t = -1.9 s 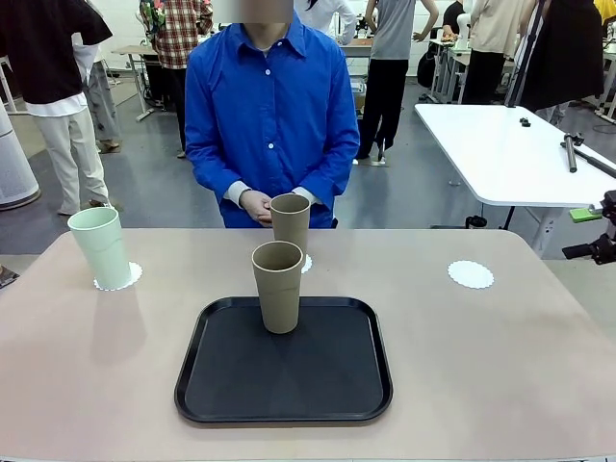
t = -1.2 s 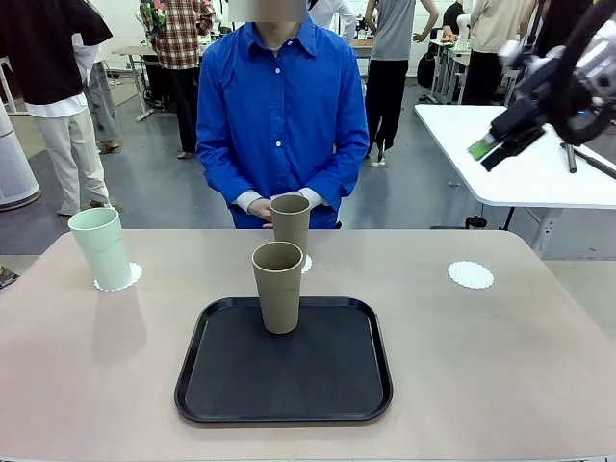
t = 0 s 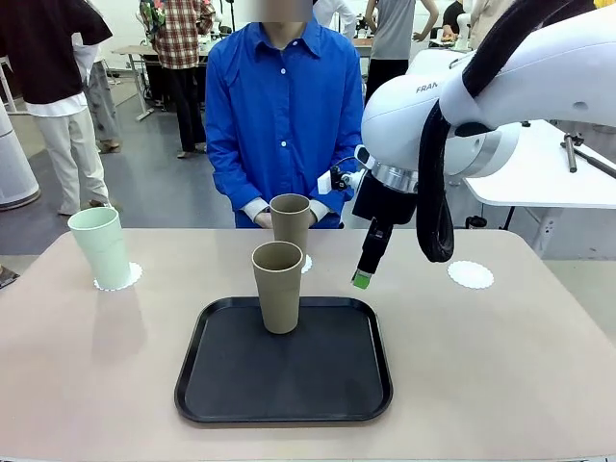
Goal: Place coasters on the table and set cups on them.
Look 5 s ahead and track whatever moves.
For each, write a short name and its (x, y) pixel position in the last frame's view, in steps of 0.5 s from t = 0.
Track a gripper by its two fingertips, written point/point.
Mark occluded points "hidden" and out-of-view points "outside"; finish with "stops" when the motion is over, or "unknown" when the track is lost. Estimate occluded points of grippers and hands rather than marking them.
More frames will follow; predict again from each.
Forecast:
robot's right gripper: (369, 261)/(359, 284) (367, 259)/(357, 283) (344, 244)/(337, 272) (334, 234)/(329, 266) (343, 274)/(341, 305) (338, 274)/(334, 305) (333, 271)/(330, 301) (317, 273)/(315, 300) (304, 276)/(302, 304) (288, 276)/(286, 304) (276, 280)/(275, 308)

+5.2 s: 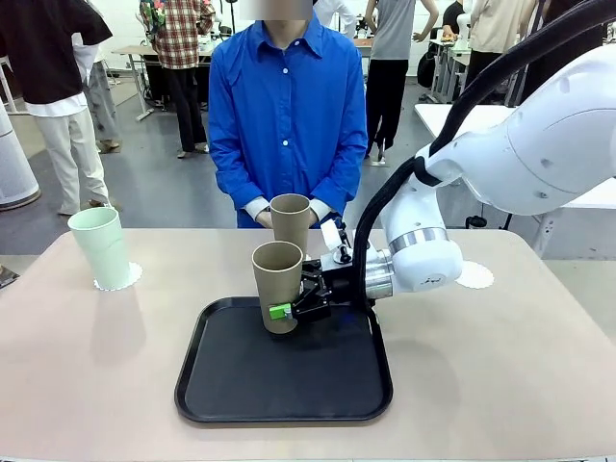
brown cup: (278, 286) (277, 280) (280, 248) (288, 186) (309, 156) (359, 151) (438, 151) (518, 150) (518, 150) (509, 164) (489, 198)
robot's right gripper: (272, 283)/(271, 311) (265, 284)/(264, 308) (267, 249)/(267, 273) (276, 174)/(275, 196) (277, 175)/(276, 197) (370, 150)/(364, 164) (487, 154)/(475, 163) (503, 156)/(491, 164) (505, 156)/(492, 164) (495, 166)/(485, 177) (474, 199)/(470, 214)

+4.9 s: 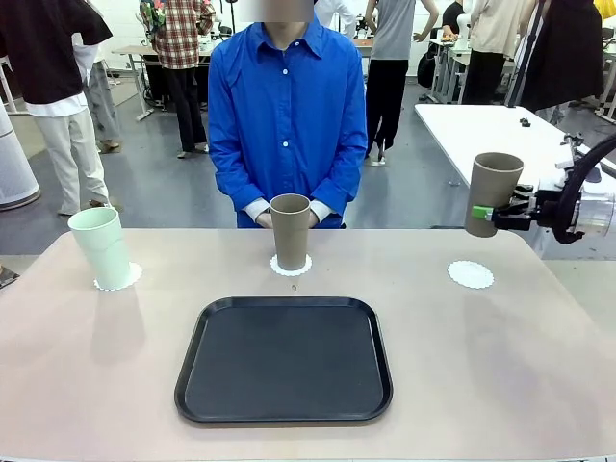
brown cup: (491, 193) (482, 217) (481, 224) (481, 227) (480, 232) (479, 237) (480, 240) (480, 243) (480, 244) stops
robot's right gripper: (477, 194)/(472, 209) (467, 221)/(464, 235) (468, 227)/(466, 241) (467, 228)/(465, 242) (466, 232)/(465, 247) (465, 238)/(464, 254) (464, 242)/(464, 257) (467, 241)/(469, 260) (470, 242)/(474, 261) (476, 242)/(481, 261) (493, 247)/(500, 266)

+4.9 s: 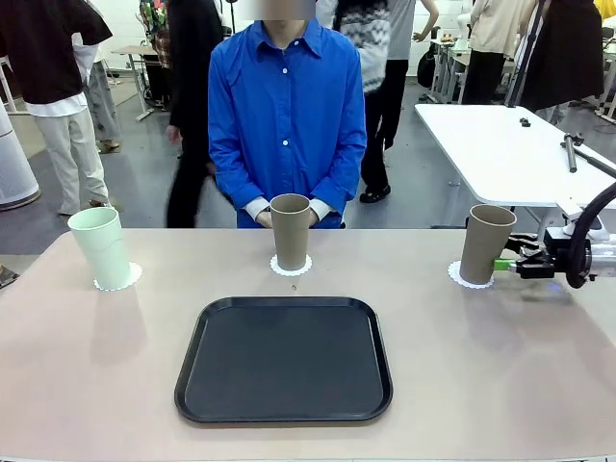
robot's right gripper: (489, 245)/(495, 264) (511, 248)/(517, 265) (553, 236)/(544, 250) (557, 231)/(543, 254) (553, 198)/(533, 227) (549, 196)/(529, 224) (549, 196)/(529, 224) (549, 196)/(529, 224) (604, 222)/(564, 231) outside/(589, 254) outside

